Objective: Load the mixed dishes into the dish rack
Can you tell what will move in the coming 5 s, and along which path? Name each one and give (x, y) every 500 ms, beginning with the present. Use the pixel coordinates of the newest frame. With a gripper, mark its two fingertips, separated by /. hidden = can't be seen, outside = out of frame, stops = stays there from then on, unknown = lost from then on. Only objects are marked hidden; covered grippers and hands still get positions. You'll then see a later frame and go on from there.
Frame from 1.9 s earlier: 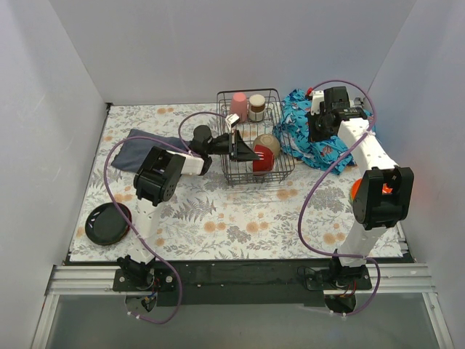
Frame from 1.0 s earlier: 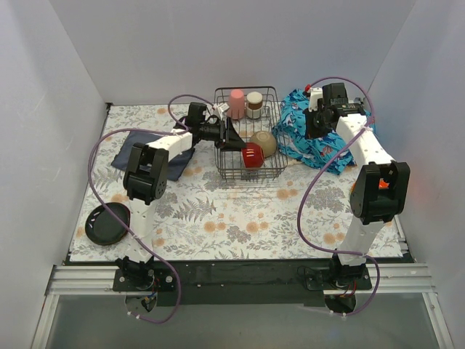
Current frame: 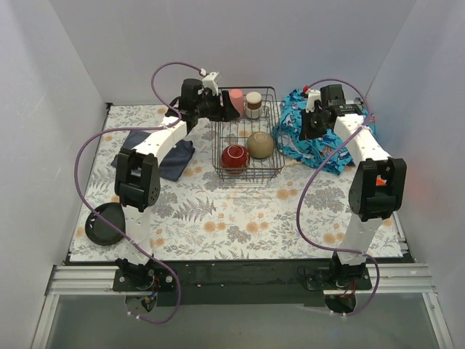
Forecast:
black plate: (108, 223) (108, 223) (108, 223) (108, 223) (108, 223) (108, 223) (116, 223) (154, 225) (196, 227) (214, 226) (216, 226)
robot's left gripper: (229, 114)/(239, 115) (214, 121)/(223, 122) (216, 135)/(219, 136) (213, 139)/(217, 139) (115, 158)/(117, 159) (123, 222)/(124, 222) (133, 220)/(133, 221) (173, 225)/(173, 226) (215, 223)/(215, 224) (232, 208)/(233, 213) (196, 189)/(202, 197)
robot's right gripper: (300, 139)/(300, 139) (280, 137)/(283, 137) (278, 146)/(280, 145) (286, 148)/(288, 148) (298, 146)/(300, 145) (296, 148)/(298, 148) (296, 151)/(298, 151) (298, 151)/(299, 151) (301, 157)/(303, 156) (306, 159)/(308, 158) (281, 175)/(289, 172)

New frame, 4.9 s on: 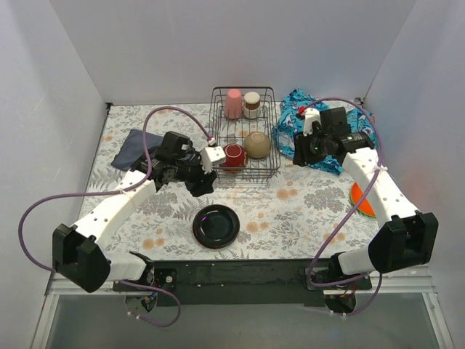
black plate: (216, 226) (216, 226) (216, 226) (217, 227) (217, 228) (217, 226) (217, 225) (216, 214) (229, 147) (255, 113) hidden
robot's left gripper: (209, 180)/(214, 191) (193, 204)/(199, 210) (198, 210)/(201, 213) (199, 213)/(202, 215) (205, 210)/(206, 211) (207, 208)/(208, 208) (210, 202)/(211, 203) (205, 172)/(210, 176) (184, 135)/(185, 135) (199, 157)/(201, 157) (214, 169)/(215, 169)
robot's right gripper: (294, 162)/(302, 159) (273, 190)/(279, 186) (256, 195)/(262, 192) (250, 201)/(255, 197) (237, 209)/(243, 204) (232, 216)/(237, 212) (230, 216)/(232, 215) (231, 202)/(231, 202) (244, 135)/(244, 135) (284, 108)/(284, 108) (288, 96)/(288, 96)

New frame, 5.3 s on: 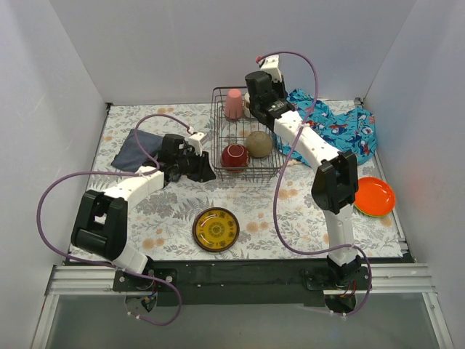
yellow patterned plate: (216, 229) (216, 229) (216, 229) (216, 229) (216, 229) (218, 231) (218, 237) (218, 237) (220, 235) (222, 233) (224, 222)
robot's left gripper: (212, 175)/(216, 176) (204, 183)/(209, 185) (203, 184)/(208, 186) (198, 190)/(203, 193) (195, 214)/(199, 218) (201, 219)/(203, 221) (206, 221)/(207, 221) (207, 220)/(208, 221) (207, 219)/(208, 220) (204, 215)/(209, 218) (207, 207)/(211, 211)
robot's right gripper: (286, 94)/(286, 94) (282, 101)/(282, 101) (278, 108)/(282, 107) (267, 107)/(276, 104) (275, 163)/(290, 155) (257, 199)/(271, 188) (235, 212)/(244, 203) (230, 219)/(236, 211) (231, 224)/(234, 220) (232, 214)/(232, 214) (233, 201)/(233, 201)

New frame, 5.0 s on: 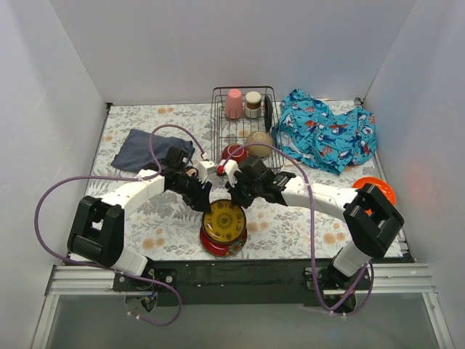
yellow patterned plate: (224, 222) (225, 222) (227, 224) (229, 218) (233, 182) (246, 99) hidden hidden hidden hidden hidden
robot's left gripper: (207, 206)/(211, 211) (210, 208)/(213, 213) (216, 212)/(216, 213) (217, 208)/(218, 209) (195, 161)/(201, 164) (195, 159)/(196, 159) (214, 167)/(215, 167) (216, 171)/(217, 171) stops
robot's right gripper: (232, 201)/(232, 201) (233, 202)/(233, 202) (233, 208)/(237, 200) (236, 210)/(237, 208) (239, 162)/(239, 162) (267, 91)/(267, 91) (278, 94)/(278, 94) (270, 103)/(270, 103) (266, 102)/(266, 102) (262, 108)/(262, 108) (258, 112)/(262, 111)

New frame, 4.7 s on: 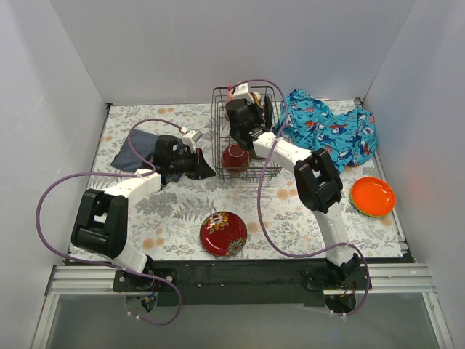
red floral plate: (223, 234) (223, 234) (223, 234) (223, 234) (223, 234) (223, 234) (223, 234) (223, 234) (223, 234) (223, 229) (222, 220)
robot's left gripper: (215, 173)/(216, 173) (215, 172)/(217, 173) (207, 170)/(214, 172) (201, 186)/(208, 190) (201, 204)/(207, 209) (199, 205)/(205, 209) (199, 207)/(204, 212) (201, 210)/(207, 215) (208, 214)/(211, 217) (211, 223)/(212, 224) (213, 201)/(214, 202)
robot's right gripper: (262, 110)/(262, 110) (254, 115)/(261, 114) (259, 118)/(266, 115) (256, 123)/(262, 121) (250, 111)/(250, 111) (227, 119)/(227, 119) (245, 121)/(245, 121) (236, 111)/(237, 111) (237, 128)/(239, 126) (244, 165)/(248, 161) (242, 205)/(245, 196)

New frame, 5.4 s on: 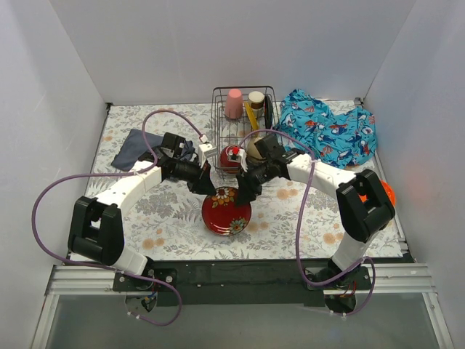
red floral plate: (227, 211) (223, 174) (232, 137) (239, 106) hidden hidden hidden hidden hidden (241, 129) (235, 127)
robot's left gripper: (216, 192)/(217, 193) (199, 153)/(204, 155) (188, 142)/(189, 142) (208, 163)/(209, 163) (213, 171)/(214, 172) (214, 173)/(215, 174) (214, 174)/(215, 175) (209, 171)/(217, 173) (207, 167)/(216, 170) (204, 168)/(214, 171) (201, 170)/(211, 173)
robot's right gripper: (234, 203)/(235, 200) (234, 166)/(234, 166) (246, 123)/(246, 123) (254, 110)/(254, 110) (252, 109)/(252, 109) (252, 110)/(252, 110) (251, 114)/(251, 114) (245, 112)/(253, 110) (243, 109)/(243, 109) (241, 137)/(241, 137) (237, 141)/(237, 141)

